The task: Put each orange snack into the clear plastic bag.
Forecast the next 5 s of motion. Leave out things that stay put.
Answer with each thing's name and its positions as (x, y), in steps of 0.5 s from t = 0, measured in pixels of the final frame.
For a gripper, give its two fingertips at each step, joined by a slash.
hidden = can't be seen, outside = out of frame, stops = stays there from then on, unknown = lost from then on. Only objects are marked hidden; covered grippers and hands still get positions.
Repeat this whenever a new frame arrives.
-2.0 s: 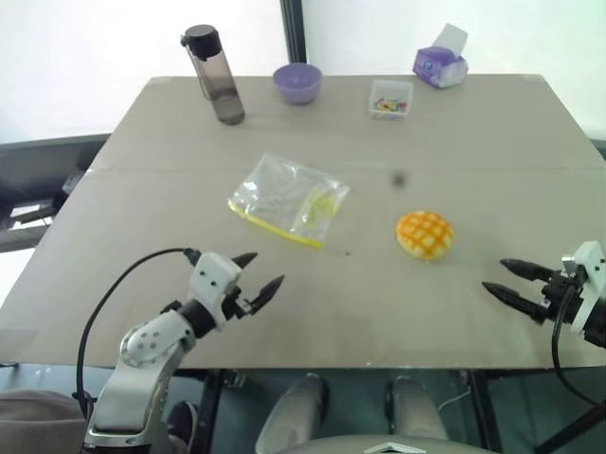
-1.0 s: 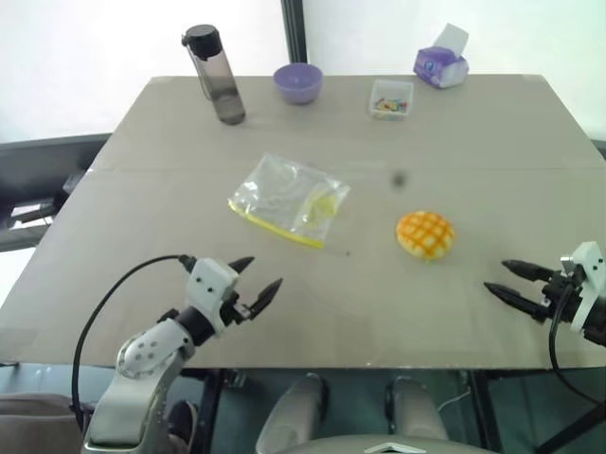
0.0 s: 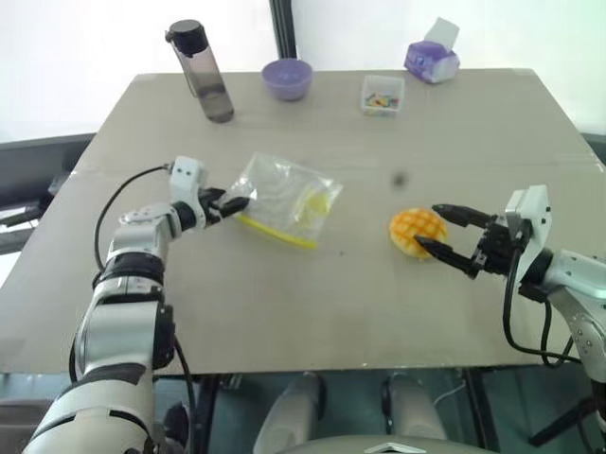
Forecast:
clear plastic bag with yellow zipper: (284, 200) (301, 208) (341, 246) (339, 234) (337, 221) (308, 184) (312, 182) (312, 177) (308, 176) stops
round orange bun: (418, 233) (418, 233) (412, 232) (412, 232) (412, 232) (412, 232) (409, 231) stops
left gripper: (226, 191)/(250, 200) (252, 211)/(258, 215) (285, 274)/(287, 277) (284, 258)/(286, 261) (283, 242)/(285, 244) (243, 177)/(261, 180) (267, 155)/(281, 190) (280, 174)/(283, 201) (288, 160)/(287, 190) (291, 151)/(287, 182) (283, 152)/(280, 172)
right gripper: (432, 207)/(414, 236) (426, 204)/(408, 237) (419, 211)/(402, 246) (402, 218)/(393, 243) (384, 224)/(384, 240) (362, 194)/(362, 202) (354, 192)/(352, 195) (352, 188)/(350, 192) (348, 188)/(345, 193) stops

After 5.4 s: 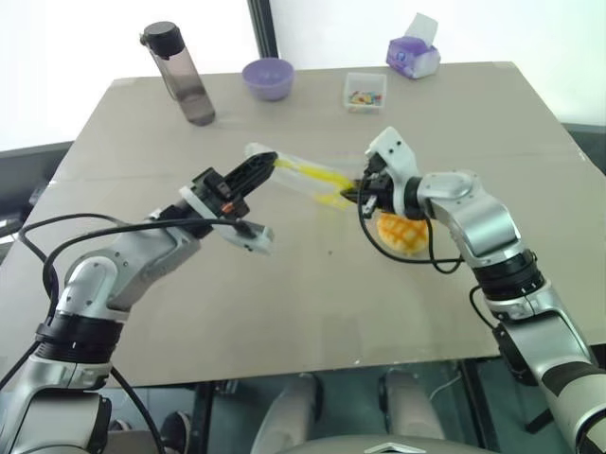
clear plastic bag with yellow zipper: (307, 175) (313, 176) (317, 177) (308, 183) (303, 184) (306, 183) (311, 180) (314, 180) (315, 182) (318, 178) (320, 177)
left gripper: (277, 152)/(276, 164) (268, 159)/(268, 168) (261, 169)/(263, 175) (262, 174)/(267, 182) (257, 161)/(274, 188) (259, 163)/(273, 186) (264, 171)/(268, 180) (270, 173)/(272, 179) (282, 176)/(284, 183) (296, 184)/(297, 191) (294, 186)/(295, 193)
right gripper: (344, 188)/(340, 193) (347, 166)/(336, 190) (341, 156)/(337, 181) (344, 158)/(343, 169) (344, 159)/(344, 166) (347, 157)/(344, 171) (352, 154)/(345, 177) (342, 161)/(338, 172) (333, 171)/(332, 174) (349, 187)/(343, 193) (382, 201)/(366, 215)

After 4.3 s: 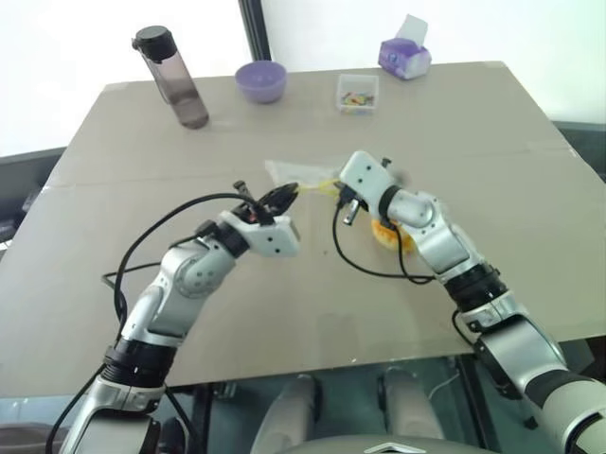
clear plastic bag with yellow zipper: (317, 179) (319, 178) (321, 177) (322, 176) (330, 175) (335, 179) (334, 181) (331, 177) (330, 177) (340, 183) (344, 183)
round orange bun: (400, 229) (403, 227) (407, 226) (409, 224) (390, 210) (377, 201) (372, 204) (367, 206) (368, 196) (368, 187) (358, 182)
left gripper: (297, 183)/(298, 190) (295, 185)/(296, 192) (293, 188)/(294, 195) (291, 190)/(293, 197) (296, 188)/(298, 196) (302, 190)/(304, 198) (308, 192)/(309, 200) (314, 194)/(315, 201) (322, 199)/(323, 206) (326, 201)/(327, 208) (332, 202)/(333, 209)
right gripper: (335, 181)/(334, 184) (369, 196)/(357, 206) (402, 210)/(380, 228) (425, 225)/(402, 242) (406, 216)/(398, 225) (398, 206)/(389, 217) (392, 210)/(383, 221) (386, 212)/(377, 222) (389, 201)/(380, 210) (387, 193)/(378, 201) (378, 190)/(368, 201)

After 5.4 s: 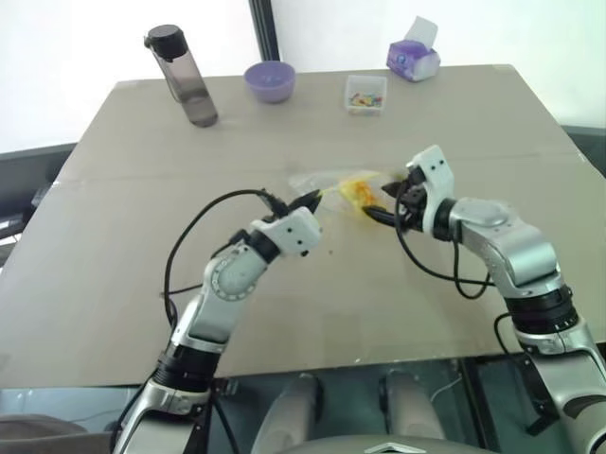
clear plastic bag with yellow zipper: (347, 191) (352, 200) (353, 199) (352, 199) (369, 163) (361, 170) (352, 179) (352, 179) (351, 178) (355, 170) (359, 160)
round orange bun: (360, 193) (353, 201) (353, 201) (353, 201) (365, 173) (352, 181) (344, 186) (344, 186) (343, 186) (349, 181) (358, 174)
left gripper: (319, 189)/(322, 195) (315, 197)/(317, 201) (315, 196)/(318, 201) (314, 196)/(316, 201) (311, 133)/(313, 141) (312, 140)/(315, 148) (317, 147)/(319, 154) (316, 146)/(318, 153) (315, 147)/(317, 154) (313, 141)/(314, 148) (310, 132)/(311, 139)
right gripper: (381, 187)/(362, 208) (407, 189)/(390, 216) (422, 198)/(411, 222) (413, 201)/(411, 208) (434, 127)/(432, 134) (398, 128)/(390, 148) (346, 131)/(338, 158) (331, 135)/(326, 162) (329, 146)/(328, 153) (362, 135)/(360, 143) (399, 121)/(397, 128)

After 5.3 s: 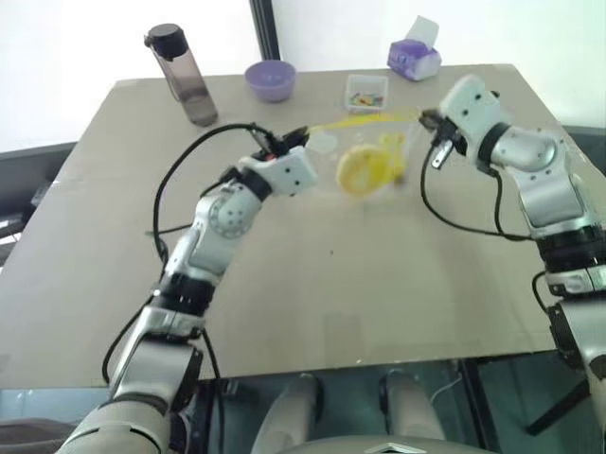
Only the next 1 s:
clear plastic bag with yellow zipper: (362, 154) (351, 177) (347, 214)
round orange bun: (363, 169) (357, 180) (354, 205)
left gripper: (308, 127)/(310, 133) (309, 186)/(310, 192) (290, 220)/(310, 249)
right gripper: (421, 113)/(419, 119) (411, 183)/(410, 189) (430, 223)/(420, 247)

